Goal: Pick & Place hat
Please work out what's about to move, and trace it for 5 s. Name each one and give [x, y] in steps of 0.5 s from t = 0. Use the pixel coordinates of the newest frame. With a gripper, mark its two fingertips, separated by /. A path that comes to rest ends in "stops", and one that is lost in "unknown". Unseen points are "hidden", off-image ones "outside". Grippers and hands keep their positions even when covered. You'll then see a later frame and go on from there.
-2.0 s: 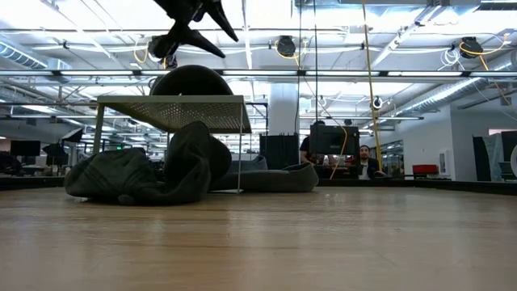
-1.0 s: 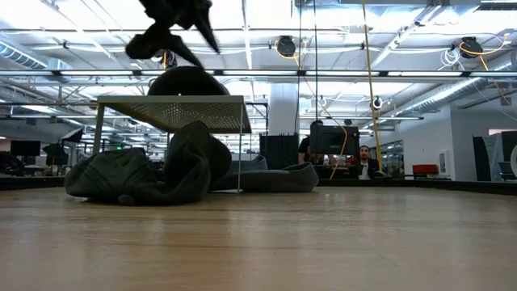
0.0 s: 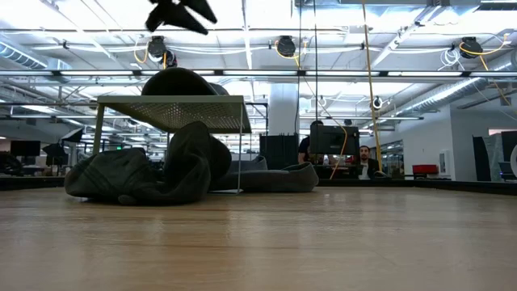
robot's left gripper: [210, 32]/[218, 22] [209, 68]/[210, 71] [200, 79]/[199, 81] [199, 77]/[197, 79] [212, 45]/[215, 41] [204, 15]/[207, 2] outside outside outside stops
robot's right gripper: outside outside outside outside outside outside outside/[290, 6] [293, 72]/[289, 72] [297, 123]/[292, 114] [299, 173]/[291, 155] [286, 191]/[281, 174]

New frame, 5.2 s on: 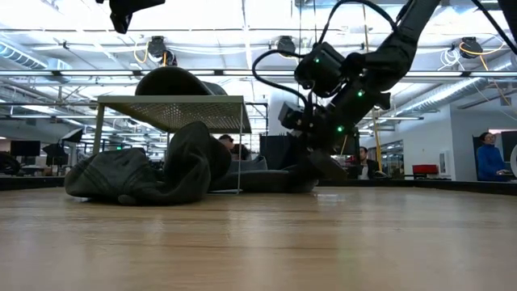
gray baseball cap: [260, 175] [274, 176] [324, 174] [338, 149] [353, 124] [341, 85] [329, 46] [317, 7] [320, 5] stops
robot's left gripper: outside [165, 2]/outside [165, 2]/outside [165, 1]/outside [166, 2]/outside [166, 2]/outside outside outside outside outside outside
robot's right gripper: [285, 189]/[281, 176] [297, 176]/[297, 175] [340, 172]/[339, 171] [353, 138]/[353, 138] [361, 82]/[361, 83] [368, 2]/[367, 4] outside outside outside outside outside

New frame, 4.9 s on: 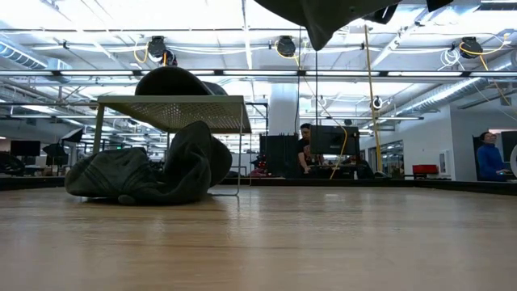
gray baseball cap: [322, 4] [322, 5] hidden hidden hidden hidden [241, 2] [265, 1] hidden hidden hidden
robot's right gripper: outside outside outside outside outside outside outside outside/[288, 3] outside outside outside

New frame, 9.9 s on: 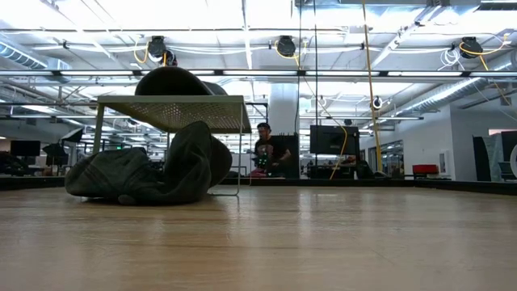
gray baseball cap: hidden hidden hidden hidden hidden hidden hidden hidden hidden [129, 2] [148, 17]

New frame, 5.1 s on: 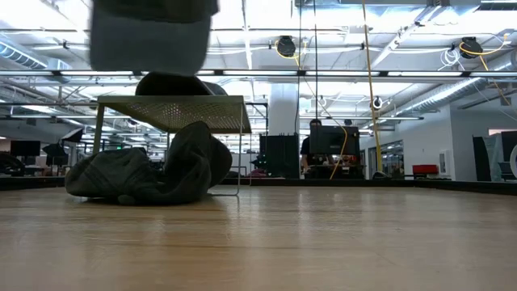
gray baseball cap: [153, 21] [169, 17] [176, 34] [183, 50] [191, 67] [191, 75] stops
robot's left gripper: outside outside outside [204, 21]/[203, 21] [204, 47]/[203, 47] [194, 74]/[194, 74] [199, 89]/[199, 90] [195, 77]/[199, 78] [190, 55]/[205, 50] [191, 57]/[207, 55] [203, 94]/[212, 95]

